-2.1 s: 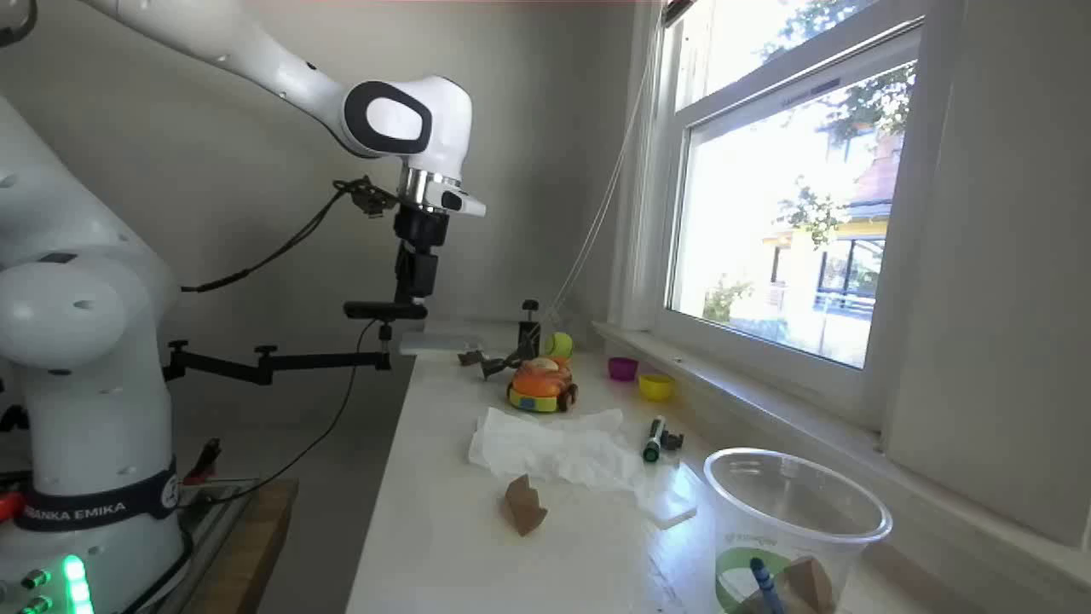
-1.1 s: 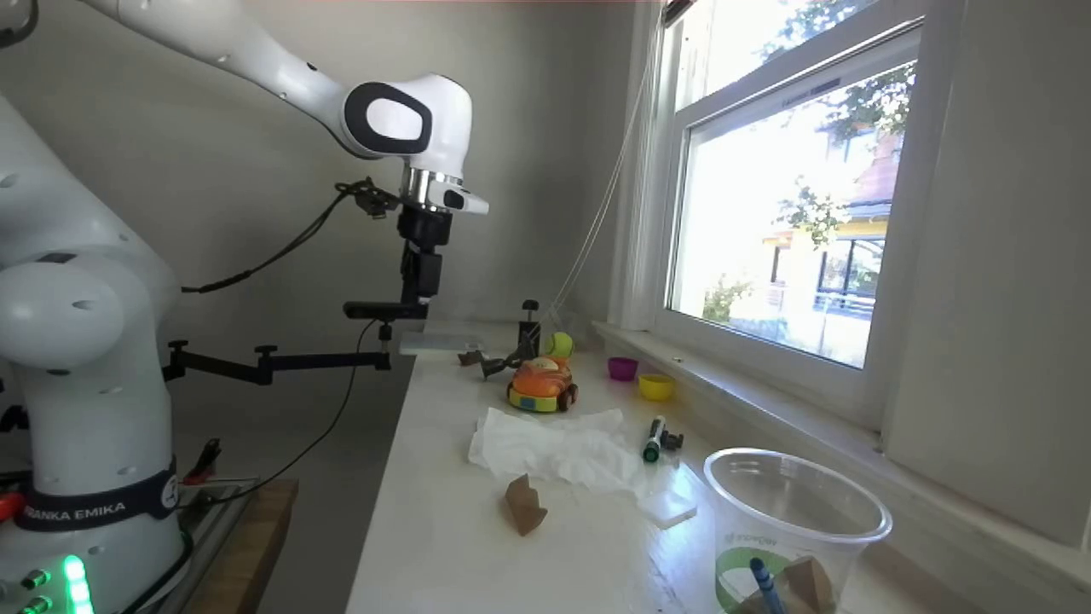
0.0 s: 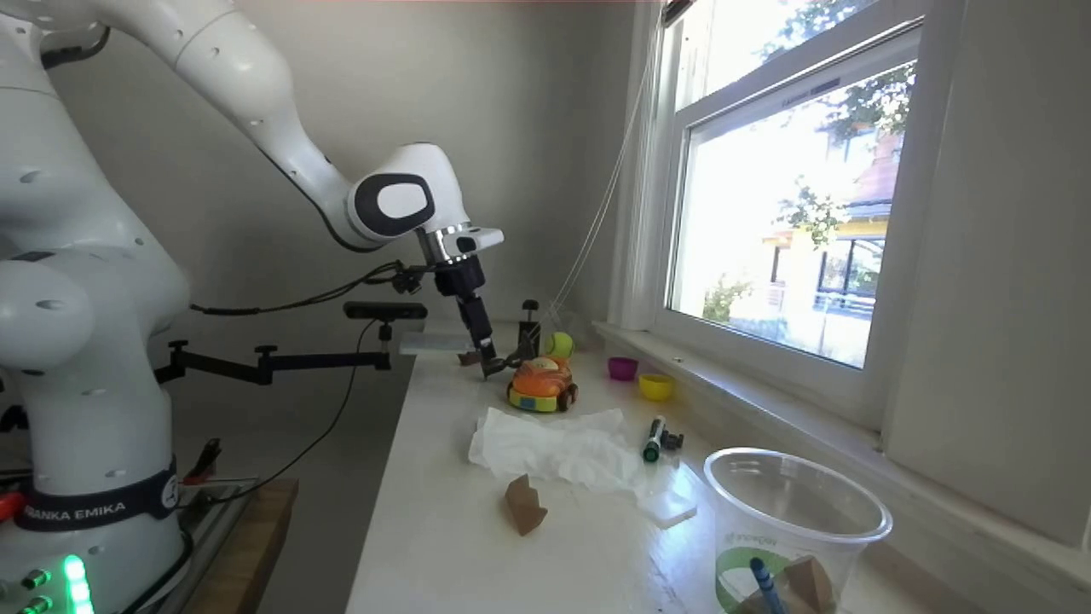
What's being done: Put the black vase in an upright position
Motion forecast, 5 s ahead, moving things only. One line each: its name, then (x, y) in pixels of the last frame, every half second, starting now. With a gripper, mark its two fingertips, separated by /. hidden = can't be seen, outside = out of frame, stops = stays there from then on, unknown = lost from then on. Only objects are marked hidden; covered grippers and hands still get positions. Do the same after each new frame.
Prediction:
black vase: (508, 363) (508, 363) (508, 363) (511, 360) (529, 339) (551, 312) (562, 311) (571, 316) (568, 325) (565, 331) (564, 335)
gripper: (490, 358)/(482, 347) (503, 363)/(496, 352) (509, 365)/(507, 357) (511, 366)/(510, 362) (529, 349)/(527, 346) (555, 314)/(552, 312) (566, 317)/(565, 315) (571, 324)/(571, 322) (567, 333)/(567, 331) (563, 343)/(564, 340) (560, 349)/(561, 346)

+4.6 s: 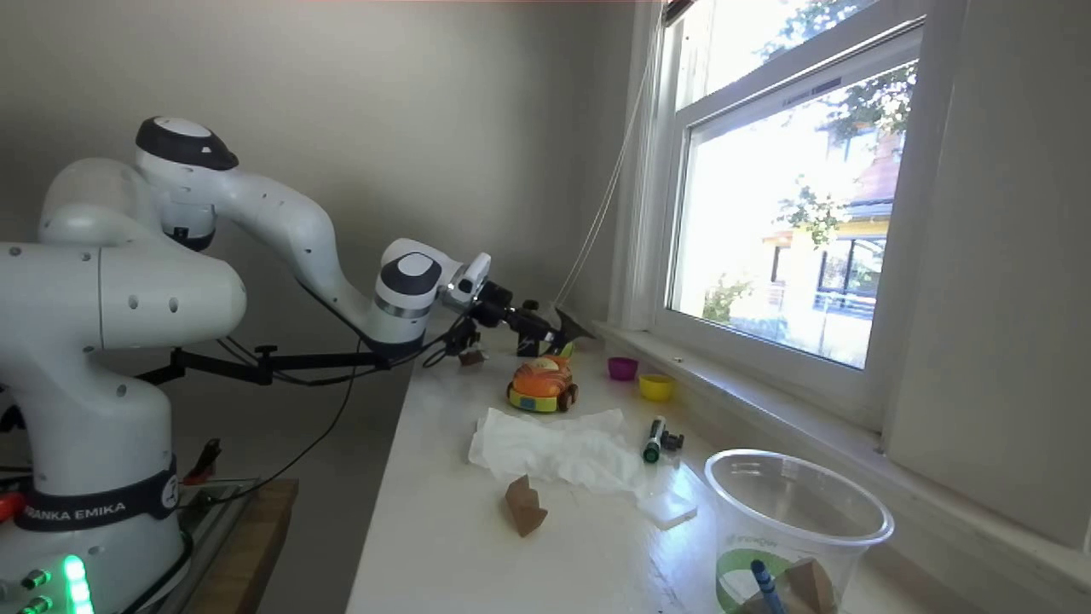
black vase: (564, 333) (564, 336) (563, 338) (563, 342) (572, 349) (581, 356) (586, 360) (586, 360) (587, 360) (589, 359) (590, 347)
gripper: (563, 344)/(563, 342) (560, 350)/(561, 347) (558, 352)/(559, 349) (558, 352)/(559, 350) (554, 352)/(556, 347) (553, 349)/(555, 344) (561, 350)/(563, 344) (573, 352)/(575, 342) (577, 373)/(579, 363) (600, 372)/(599, 366) (597, 365)/(596, 361)

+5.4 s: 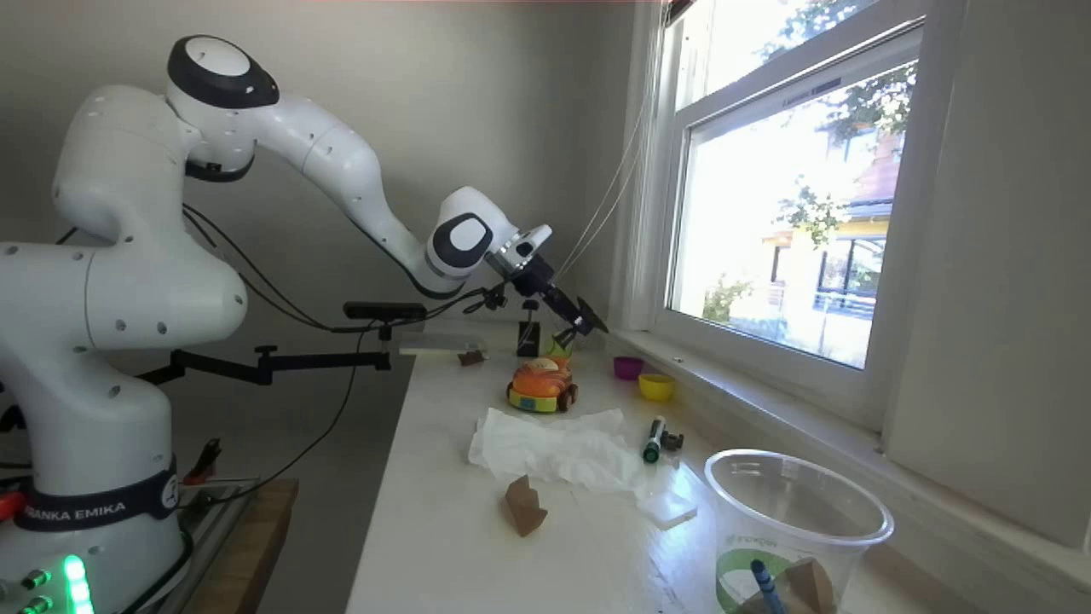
black vase: (581, 322) (572, 325) (563, 327) (557, 336) (554, 341) (552, 341) (551, 341) (559, 346) (580, 358) stops
gripper: (587, 332)/(584, 330) (576, 319)/(571, 320) (569, 336)/(565, 337) (562, 347)/(559, 348) (558, 353)/(555, 353) (555, 352)/(553, 353) (556, 353)/(554, 354) (554, 351)/(553, 352) (549, 343)/(549, 344) (562, 339)/(562, 337) (580, 333)/(579, 329)

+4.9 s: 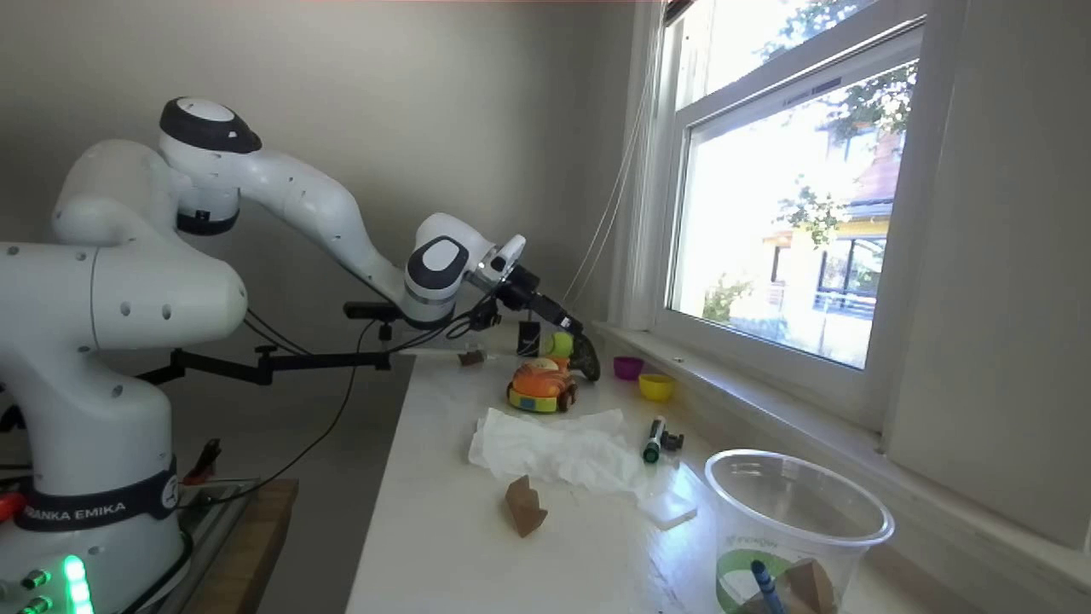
black vase: (580, 358) (580, 358) (580, 358) (580, 358) (580, 358) (580, 358) (580, 358) (580, 358) (581, 345) (585, 323) (589, 316)
gripper: (579, 332)/(578, 329) (583, 330)/(582, 324) (575, 299)/(580, 293) (560, 302)/(572, 292) (552, 325)/(568, 307) (567, 328)/(585, 310) (573, 336)/(593, 321) (579, 352)/(587, 346) (588, 342)/(589, 341) (591, 311)/(592, 310) (595, 299)/(596, 298)

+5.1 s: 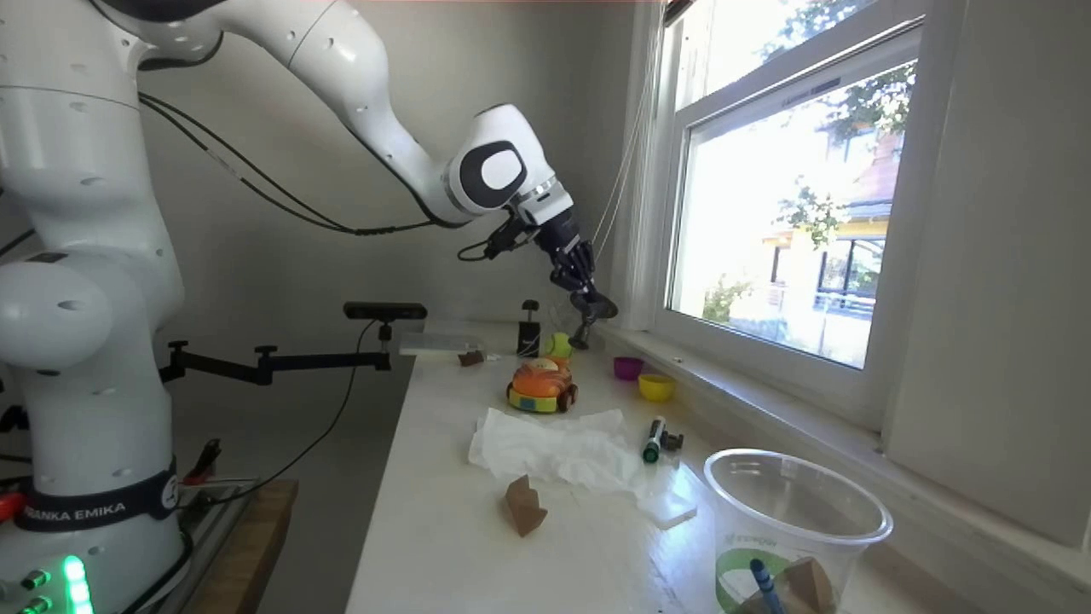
black vase: (590, 316) (588, 309) (577, 312) (570, 314) (566, 315) (555, 322) (544, 331) (543, 335) (548, 340) stops
gripper: (593, 301)/(594, 300) (588, 295)/(589, 293) (571, 297)/(572, 296) (568, 299)/(569, 297) (564, 298)/(565, 297) (552, 311)/(553, 309) (542, 319)/(542, 317) (538, 320)/(539, 318) (541, 326)/(542, 324) (548, 336)/(551, 327) (543, 346)/(551, 314)

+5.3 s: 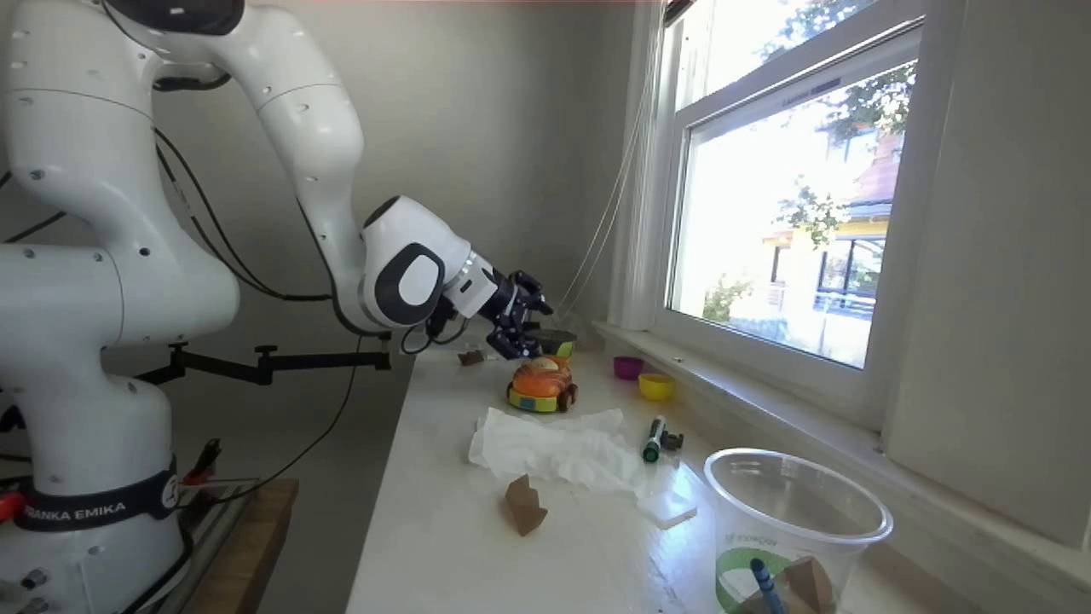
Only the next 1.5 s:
gripper: (535, 355)/(547, 315) (538, 367)/(556, 334) (551, 335)/(566, 314) (542, 286)/(548, 274)

